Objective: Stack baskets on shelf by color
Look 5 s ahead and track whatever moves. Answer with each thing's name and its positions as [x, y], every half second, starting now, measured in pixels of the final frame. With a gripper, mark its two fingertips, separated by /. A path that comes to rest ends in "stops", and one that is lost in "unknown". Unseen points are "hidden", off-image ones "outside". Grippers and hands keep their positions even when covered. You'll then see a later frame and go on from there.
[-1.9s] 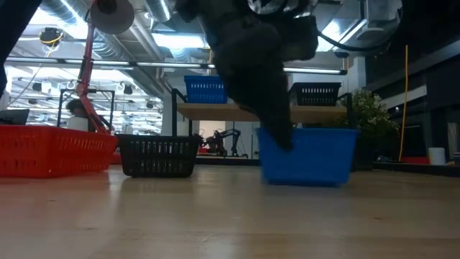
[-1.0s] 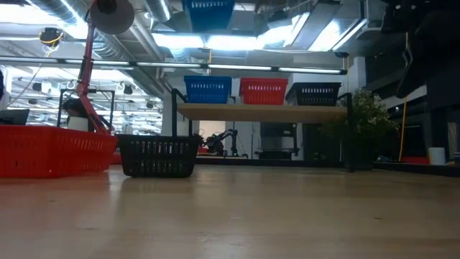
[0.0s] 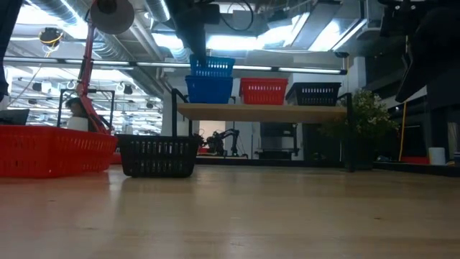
blue plastic basket: [211, 72] [211, 72] [210, 74] [209, 86] stops
black plastic basket: [159, 155] [159, 155] [159, 155] [159, 155] [159, 155] [159, 155] [159, 155] [159, 155] [372, 165] [378, 165] [381, 165]
robot's left gripper: [207, 64]/[207, 64] [208, 62]/[208, 62] [203, 65]/[203, 64] [203, 55]/[203, 53] [148, 78]/[147, 76] [158, 124]/[155, 126] [243, 114]/[242, 114] [163, 138]/[163, 138] [293, 89]/[293, 89] [161, 110]/[161, 110] [125, 95]/[125, 95]
robot's right gripper: [405, 98]/[404, 99] [405, 98]/[404, 99] [405, 98]/[404, 99] [405, 98]/[404, 99] [396, 91]/[395, 94] [393, 89]/[392, 92] [386, 84]/[385, 88] [385, 83]/[384, 87] [381, 79]/[380, 84] outside/[405, 13] [397, 118]/[380, 130]

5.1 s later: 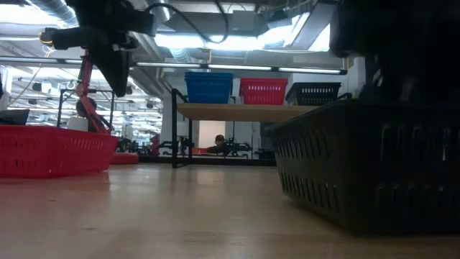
black plastic basket: [381, 165] [356, 162] [356, 162] [356, 162] [356, 162] [347, 159] [313, 150] [316, 158] [308, 160] [292, 158] [287, 159]
robot's left gripper: [123, 95]/[123, 95] [129, 95]/[129, 95] [131, 94]/[131, 94] [131, 92]/[131, 92] [131, 92]/[131, 92] [132, 92]/[132, 92] stops
robot's right gripper: [391, 154]/[379, 160] [332, 158]/[332, 153] [298, 96]/[296, 96] [406, 108]/[389, 107] [430, 130]/[408, 127] [425, 145]/[403, 141] [391, 150]/[370, 144] [372, 126]/[352, 123] [359, 143]/[343, 138] [324, 138]/[316, 132] [313, 138]/[306, 131]

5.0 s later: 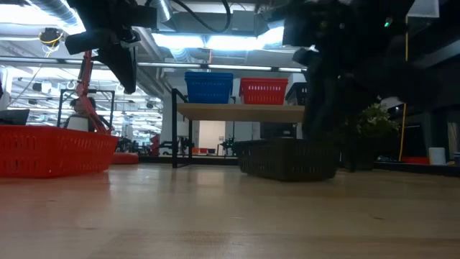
black plastic basket: [287, 159] [289, 159] [301, 112] [304, 40] [330, 29] [323, 57] [316, 70] [317, 74] [313, 91] stops
robot's left gripper: [136, 91]/[136, 91] [136, 91]/[136, 91] [136, 91]/[136, 91] [139, 90]/[139, 90] [127, 104]/[127, 104] [127, 115]/[127, 115] [127, 116]/[127, 116] [127, 116]/[127, 116] [127, 116]/[127, 116] [117, 115]/[117, 115] [32, 102]/[32, 102]
robot's right gripper: [313, 138]/[306, 131] [317, 169]/[311, 163] [299, 112]/[299, 112] [304, 33]/[304, 33] [331, 28]/[331, 28] [319, 59]/[319, 59] [317, 72]/[317, 72] [317, 75]/[317, 75] [318, 75]/[317, 76] [312, 57]/[314, 61] [336, 42]/[336, 51]

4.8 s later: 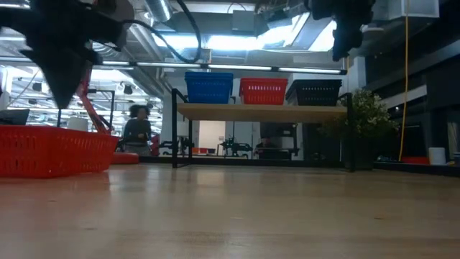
red plastic basket: [52, 151] [52, 151] [52, 151] [49, 139] [47, 143] [47, 150] [47, 150] [50, 150] [62, 151] [74, 151] [124, 149]
robot's left gripper: [65, 107]/[65, 107] [8, 94]/[8, 94] [21, 96]/outside [28, 141]/[1, 146] [42, 138]/[20, 145] [54, 94]/[39, 101] [58, 68]/[49, 67] [53, 118]/[48, 117] [45, 139]/[40, 140] [42, 157]/[40, 157] [129, 148]/[129, 148]
robot's right gripper: [337, 51]/[338, 59] [332, 34]/[331, 44] [332, 30]/[331, 40] [335, 26]/[333, 36] [334, 26]/[332, 36] [334, 26]/[332, 36] [334, 25]/[332, 35] [332, 27]/[330, 36] stops

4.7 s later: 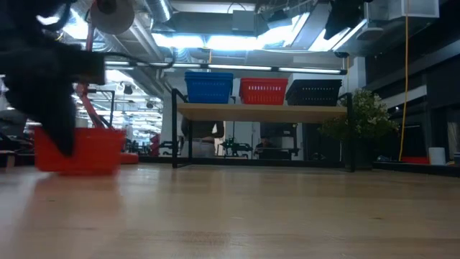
red plastic basket: [79, 151] [155, 148] [230, 145] [245, 148] [245, 152] [244, 156] [245, 157] [247, 157] [252, 131] [259, 87] [266, 42]
robot's left gripper: [72, 152]/[72, 151] [170, 134]/[170, 134] [242, 144]/[242, 144] [246, 117]/[247, 114] [119, 67]/[111, 61] [60, 54]/[51, 49] [62, 50]/[55, 44] [67, 58]/[60, 53] [69, 57]/[62, 51] [74, 57]/[69, 52] [77, 56]/[72, 52]
robot's right gripper: [330, 27]/[329, 36] [329, 27]/[328, 36] [330, 27]/[328, 36] [330, 27]/[329, 36] [335, 40]/[333, 51] [259, 57]/[259, 70] [218, 124]/[220, 125] [235, 156]/[237, 153] [247, 147]/[247, 147] [245, 21]/[245, 21] [270, 6]/[270, 6]

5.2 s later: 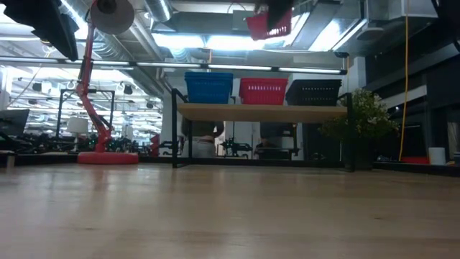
red plastic basket: [269, 24] [296, 32] [312, 40] [287, 51] [262, 63] [265, 66] [263, 74] [262, 85] stops
robot's left gripper: [78, 56]/[73, 52] [81, 56]/[76, 52] [81, 56]/[76, 52] [83, 56]/[78, 52] [83, 56]/[78, 52] [83, 56]/[78, 52] [83, 56]/[78, 52] [83, 56]/[78, 52] [83, 56]/[78, 52] [75, 68]/[69, 65] [98, 81]/[94, 79]
robot's right gripper: [271, 31]/[271, 31] [294, 55]/[294, 55] [325, 46]/[325, 46] [269, 41]/[269, 41] [261, 65]/[261, 65] [265, 69]/[265, 69] [263, 75]/[263, 75] [264, 74]/[263, 75] [266, 38]/[267, 43] [312, 34]/[310, 43] [375, 37]/[366, 49]

